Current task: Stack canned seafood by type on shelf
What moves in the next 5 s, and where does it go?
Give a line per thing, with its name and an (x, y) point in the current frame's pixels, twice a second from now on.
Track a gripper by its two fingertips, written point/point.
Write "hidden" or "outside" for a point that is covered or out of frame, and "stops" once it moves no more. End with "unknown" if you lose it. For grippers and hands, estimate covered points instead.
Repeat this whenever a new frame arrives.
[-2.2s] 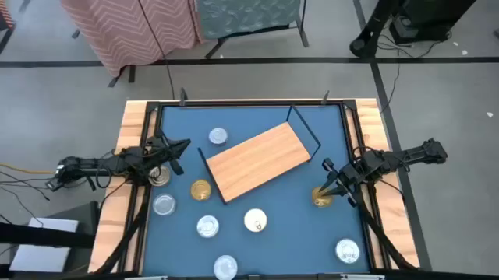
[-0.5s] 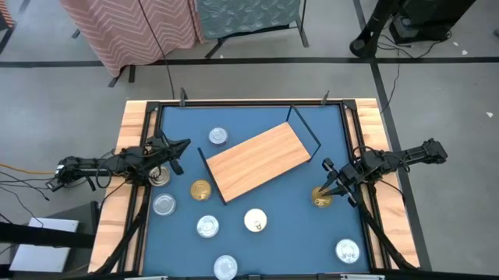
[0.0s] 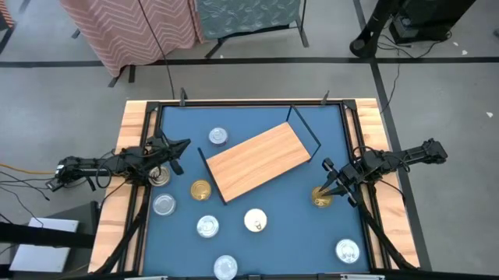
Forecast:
robot's left gripper: (191, 141)/(191, 142) (189, 138)/(189, 138) (171, 132)/(171, 133) (200, 126)/(200, 128) (212, 129)/(212, 131) (193, 107)/(193, 108) (186, 93)/(187, 94) (189, 90)/(190, 91) (189, 87)/(190, 88) (194, 87)/(195, 88) (188, 109)/(188, 110)
robot's right gripper: (321, 196)/(318, 191) (321, 196)/(318, 191) (321, 196)/(318, 191) (321, 194)/(318, 190) (326, 191)/(322, 187) (327, 189)/(324, 185) (331, 174)/(328, 170) (335, 161)/(333, 156) (347, 164)/(345, 158) (325, 154)/(325, 149) (313, 154)/(313, 148)

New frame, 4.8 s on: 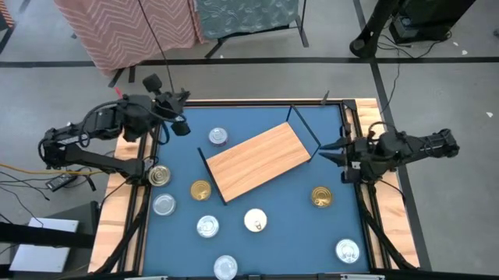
silver can with green label: (165, 205) (165, 205) (165, 205) (165, 205) hidden hidden (165, 205) (165, 205) (165, 205) (167, 204) (174, 200)
robot's left gripper: (189, 92)/(190, 93) (178, 148)/(178, 150) (170, 170)/(170, 172) (175, 205)/(175, 206) (169, 219)/(169, 220) (167, 223)/(167, 224) (167, 216)/(167, 216) (167, 211)/(167, 211) (171, 210)/(171, 210) (171, 210)/(171, 210) (179, 220)/(179, 220)
robot's right gripper: (316, 153)/(316, 148) (312, 154)/(313, 149) (312, 156)/(312, 151) (313, 158)/(313, 153) (313, 158)/(313, 153) (312, 158)/(312, 153) (312, 157)/(312, 152) (312, 159)/(312, 154) (312, 161)/(312, 156) stops

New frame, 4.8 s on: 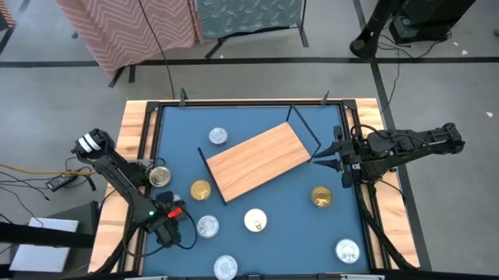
silver can with green label: (172, 202) (177, 196) (181, 189) (182, 188) (179, 191) (175, 195) (172, 198) (170, 200) hidden hidden hidden
robot's left gripper: (178, 220)/(178, 221) (176, 213)/(176, 213) (178, 202)/(178, 202) (179, 196)/(179, 196) (177, 204)/(177, 204) (174, 206)/(174, 206) (173, 206)/(173, 206) (170, 215)/(170, 216) (163, 210)/(164, 215) (162, 190)/(161, 201) (169, 190)/(167, 202)
robot's right gripper: (313, 163)/(312, 157) (313, 163)/(312, 158) (312, 163)/(312, 158) (312, 163)/(311, 158) (310, 165)/(309, 160) (310, 165)/(309, 160) (310, 167)/(309, 162) (311, 169)/(310, 164) (310, 169)/(309, 164) (303, 172)/(302, 167) (303, 173)/(302, 167)

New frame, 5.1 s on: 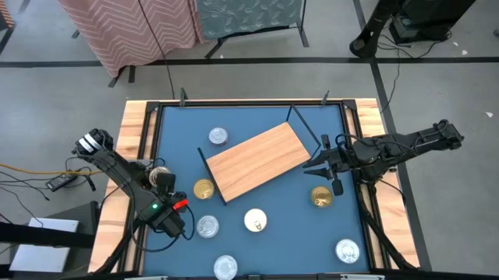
robot's left gripper: (168, 191)/(166, 203) (168, 191)/(166, 203) (180, 190)/(178, 201) (175, 185)/(173, 202) (172, 188)/(168, 207) (176, 189)/(171, 207) (173, 189)/(169, 201) (172, 190)/(170, 198) (166, 181)/(164, 188) (178, 176)/(177, 183) (196, 167)/(197, 175)

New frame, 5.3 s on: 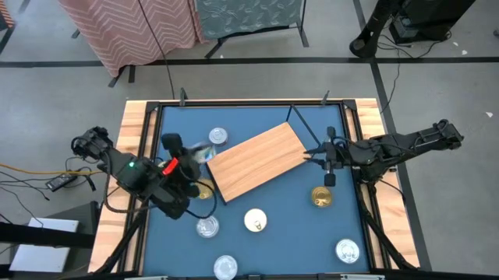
silver can with green label: (202, 154) (214, 159) (229, 183) (252, 205) (261, 178) (256, 161) (263, 163) (264, 158) (270, 159) stops
robot's left gripper: (202, 146)/(205, 154) (201, 134)/(208, 141) (232, 180)/(237, 187) (260, 209)/(261, 213) (256, 167)/(259, 172) (255, 150)/(259, 156) (262, 158)/(264, 163) (265, 153)/(267, 157) (270, 155)/(272, 159) (269, 150)/(273, 156) (265, 147)/(270, 156)

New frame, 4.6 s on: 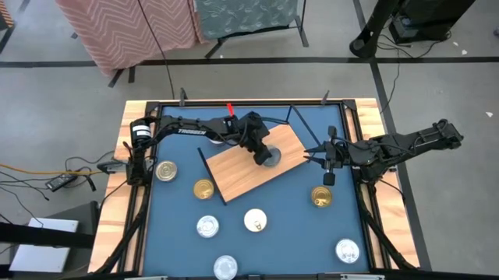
robot's left gripper: (268, 149)/(272, 155) (266, 146)/(270, 156) (258, 144)/(260, 153) (249, 154)/(249, 155) (252, 157)/(252, 157) (253, 164)/(253, 164) (256, 159)/(256, 159) (258, 160)/(258, 160) (262, 159)/(262, 159) (263, 162)/(263, 162) (267, 163)/(267, 163)

